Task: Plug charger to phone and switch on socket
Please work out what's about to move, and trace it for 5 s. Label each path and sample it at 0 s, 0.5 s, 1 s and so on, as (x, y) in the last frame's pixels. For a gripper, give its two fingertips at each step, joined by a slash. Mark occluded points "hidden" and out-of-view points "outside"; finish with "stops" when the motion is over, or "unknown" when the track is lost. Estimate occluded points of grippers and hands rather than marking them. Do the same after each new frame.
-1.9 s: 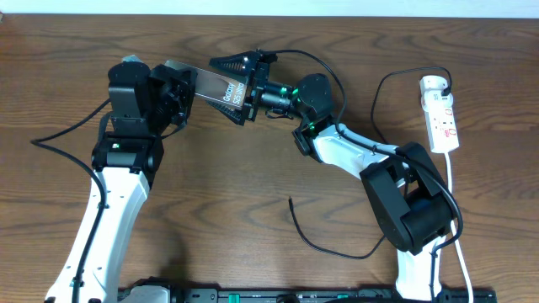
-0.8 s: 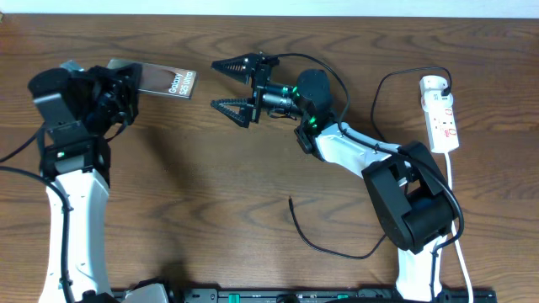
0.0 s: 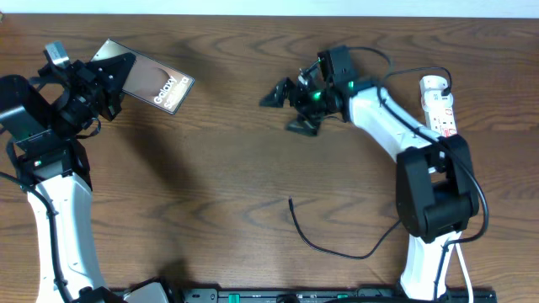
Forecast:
Galaxy smartphone: (142, 76) (163, 89) (176, 97) (187, 103) (186, 102) (183, 101) stops
robot's left gripper: (134, 58)/(134, 57) (159, 70)/(159, 69) (189, 85)/(189, 84) (189, 85)/(189, 84) (189, 84)/(188, 83) (183, 83)/(183, 83) stops
robot's right gripper: (263, 106)/(288, 127) (289, 116)/(333, 113) (283, 175)/(323, 166) (275, 213)/(313, 204) (275, 212)/(306, 206) (276, 209)/(300, 206) (279, 213)/(302, 211) (283, 212)/(301, 211) (287, 211)/(297, 211) (290, 211)/(293, 210) (291, 210)/(291, 210)

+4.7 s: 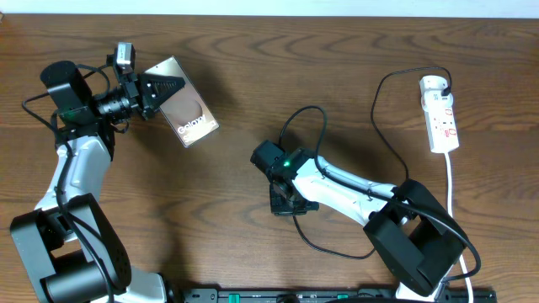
black charger cable: (406, 190) (406, 189) (406, 187) (392, 185) (378, 184) (366, 185) (357, 182) (354, 180) (357, 178) (355, 181) (352, 183)
robot's right gripper: (290, 210)/(293, 210) (291, 210)/(291, 210) (290, 197)/(290, 197) (272, 170)/(272, 170) (249, 174)/(249, 174) (229, 172)/(229, 172) (218, 168)/(218, 168) (215, 162)/(215, 162) (220, 154)/(220, 154) (218, 159)/(218, 159) (214, 163)/(214, 163)

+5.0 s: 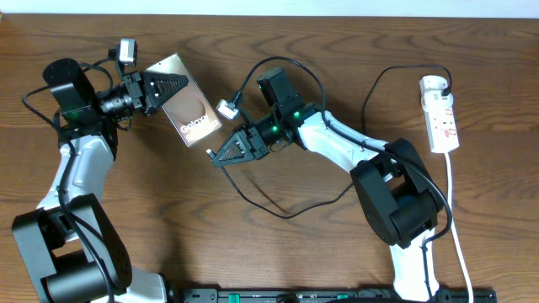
robot's right gripper: (214, 163)/(214, 163) (213, 159)/(213, 159) (214, 152)/(214, 152) (214, 151)/(214, 151) (213, 150)/(213, 150) (212, 151)/(212, 151) (212, 151)/(212, 151) (213, 149)/(213, 149) (212, 147)/(212, 147) (211, 144)/(211, 144) (210, 142)/(210, 142)

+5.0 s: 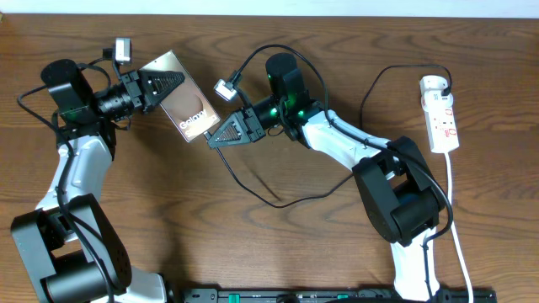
Galaxy smartphone: (179, 96) (180, 96) (184, 98) (174, 98) (170, 98) (169, 98) (170, 110) (173, 141) (173, 164) (172, 176) (173, 184)
robot's left gripper: (184, 78)/(184, 78) (184, 78)/(184, 78) (190, 80)/(190, 79) (180, 79)/(180, 79) (172, 80)/(172, 80) (172, 80)/(172, 80) (172, 83)/(172, 83) (178, 125)/(179, 124) (167, 150)/(168, 149) (169, 167)/(170, 166) (169, 175)/(170, 174)
robot's right gripper: (210, 142)/(210, 142) (210, 142)/(210, 142) (211, 140)/(208, 136) (213, 136)/(211, 132) (239, 109)/(238, 109) (254, 93)/(255, 99) (253, 92)/(255, 98) (253, 92)/(255, 98) (251, 95)/(252, 100) (247, 98)/(248, 102) (247, 98)/(248, 102)

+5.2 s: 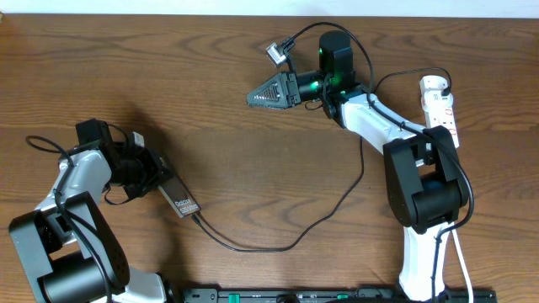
Galaxy smartphone: (174, 187) (177, 194) (181, 198) (189, 193) (194, 190) stops
black charger cable: (359, 180) (360, 182) (364, 182) (370, 180) (373, 179) stops
robot's left gripper: (169, 176)/(170, 175) (172, 182)/(173, 182) (175, 188)/(176, 186) (172, 191)/(179, 184) (170, 194)/(184, 180) (167, 195)/(186, 176) (155, 178)/(179, 161) (155, 175)/(180, 158) stops
robot's right gripper: (247, 98)/(248, 102) (247, 98)/(248, 102) (248, 99)/(248, 102) (248, 99)/(248, 103) (248, 99)/(248, 103) (248, 99)/(248, 103) (246, 98)/(252, 107) (272, 122)/(302, 127) (369, 95)/(414, 102) (430, 104)/(477, 120) (427, 109)/(473, 123)

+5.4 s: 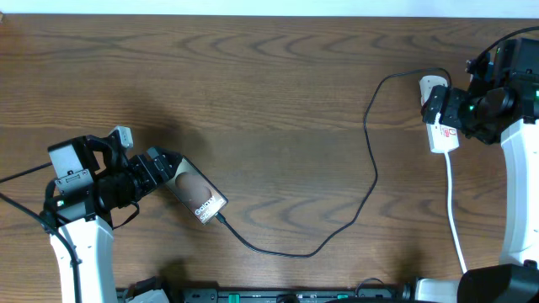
robot's right gripper: (424, 110)/(469, 124) (426, 97)/(472, 108) (431, 108)/(466, 118) (436, 98)/(472, 104) (428, 108)/(461, 115) (424, 106)/(456, 112) (419, 102)/(450, 108) (419, 102)/(450, 108) stops

